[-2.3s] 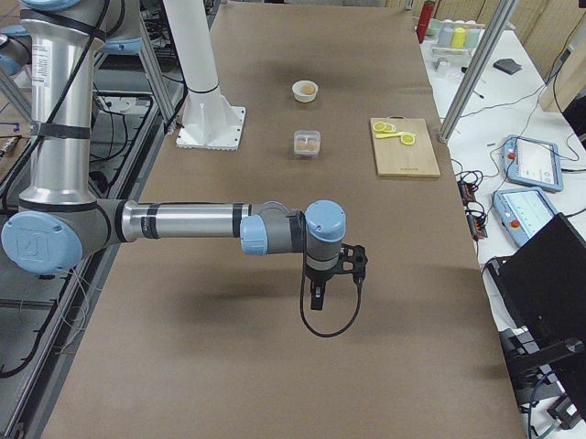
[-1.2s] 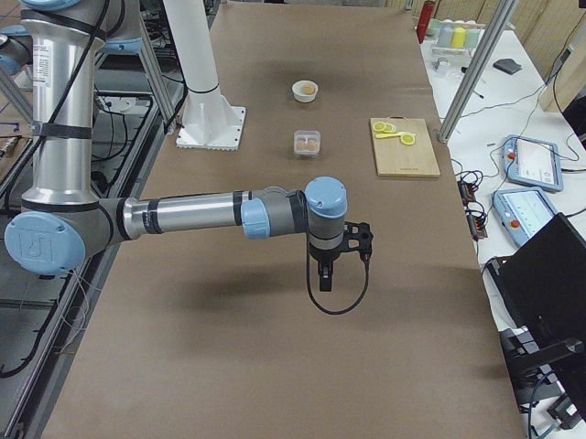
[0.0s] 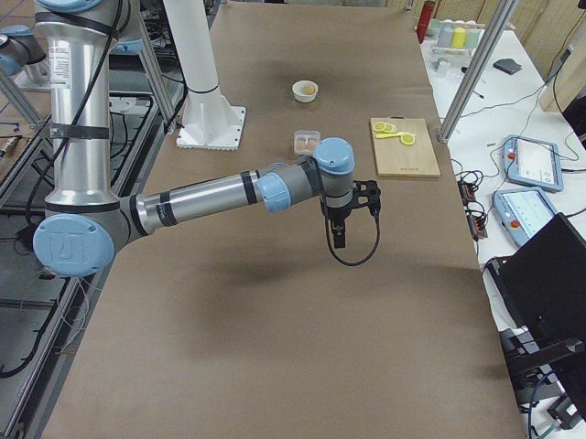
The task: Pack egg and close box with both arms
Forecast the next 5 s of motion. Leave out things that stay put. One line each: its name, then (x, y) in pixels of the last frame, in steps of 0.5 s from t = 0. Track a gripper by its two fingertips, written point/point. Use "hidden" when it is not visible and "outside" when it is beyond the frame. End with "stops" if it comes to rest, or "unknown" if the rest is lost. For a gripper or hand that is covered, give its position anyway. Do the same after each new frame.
robot's left gripper: outside (343, 1)/(335, 7) (330, 30)/(323, 36) (313, 51)/(307, 57) (307, 64)/(301, 71) (308, 69)/(302, 76) (305, 74)/(300, 80) (305, 76)/(300, 83) stops
robot's right gripper: (337, 216)/(340, 244) (340, 200)/(340, 226) (340, 188)/(338, 212) (337, 183)/(336, 204) (335, 177)/(335, 199) stops

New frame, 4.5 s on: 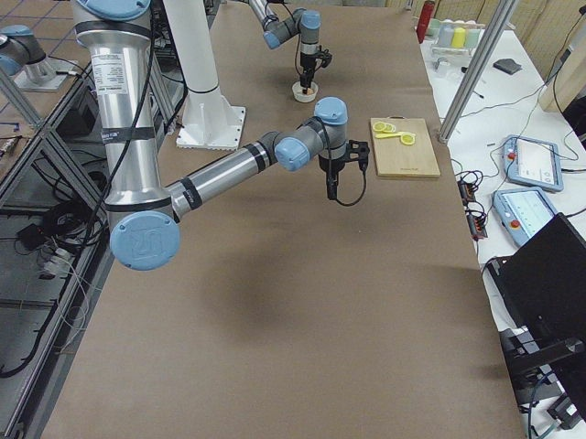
robot's left gripper: (304, 79)/(301, 83) (304, 79)/(301, 83) (305, 75)/(301, 78) (308, 72)/(304, 74) (318, 77)/(312, 78) (315, 94)/(308, 94) (306, 113)/(298, 113) (306, 118)/(297, 120) (304, 121)/(295, 122) stops

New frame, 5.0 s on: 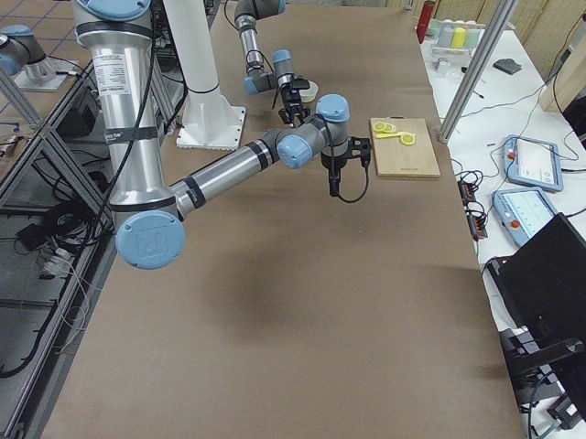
robot's left gripper: (301, 124)/(292, 125) (304, 122)/(289, 124) (307, 120)/(293, 121) (318, 110)/(302, 113) (334, 85)/(321, 87) (347, 48)/(339, 49) (357, 20)/(353, 21) outside/(360, 1) outside outside outside
robot's right gripper: (335, 174)/(335, 196) (335, 174)/(335, 196) (335, 174)/(335, 196) (335, 174)/(335, 196) (331, 172)/(332, 193) (320, 167)/(321, 181) (309, 163)/(309, 163) (304, 149)/(304, 149) (302, 139)/(302, 139) (301, 129)/(301, 129) (304, 122)/(304, 122)

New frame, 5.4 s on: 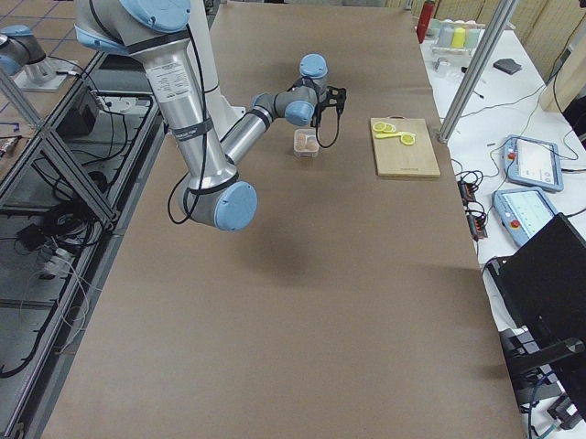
robot's right gripper: (317, 123)/(316, 126) (340, 124)/(337, 141) (363, 151)/(364, 172) (375, 207)/(381, 231) (348, 260)/(352, 289) (318, 280)/(317, 312) (307, 279)/(305, 311) stops

